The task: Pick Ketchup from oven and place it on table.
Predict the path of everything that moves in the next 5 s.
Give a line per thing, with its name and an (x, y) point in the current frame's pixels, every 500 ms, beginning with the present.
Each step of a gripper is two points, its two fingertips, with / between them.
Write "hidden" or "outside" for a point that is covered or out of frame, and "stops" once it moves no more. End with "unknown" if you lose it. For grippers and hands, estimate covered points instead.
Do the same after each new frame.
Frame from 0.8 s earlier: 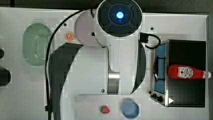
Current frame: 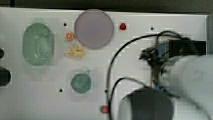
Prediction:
red ketchup bottle: hidden (188, 72) (188, 72) (191, 72) (196, 71) (195, 59) (172, 42) (147, 49) (122, 56) hidden hidden
gripper: (160, 81)/(149, 59) (196, 86)/(194, 65) (200, 82)/(200, 63) (181, 82)/(182, 65) (186, 79)/(187, 67) (191, 73)/(189, 58) (136, 49)/(127, 35) (111, 62)/(103, 53) (115, 69)/(109, 61) (117, 78)/(109, 68) (113, 57)/(104, 45)

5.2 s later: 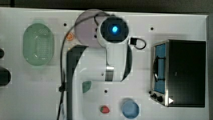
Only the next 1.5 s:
gripper: (113, 50)/(102, 35) (126, 48)/(112, 28) (121, 56)/(107, 38) (124, 59)/(111, 41)

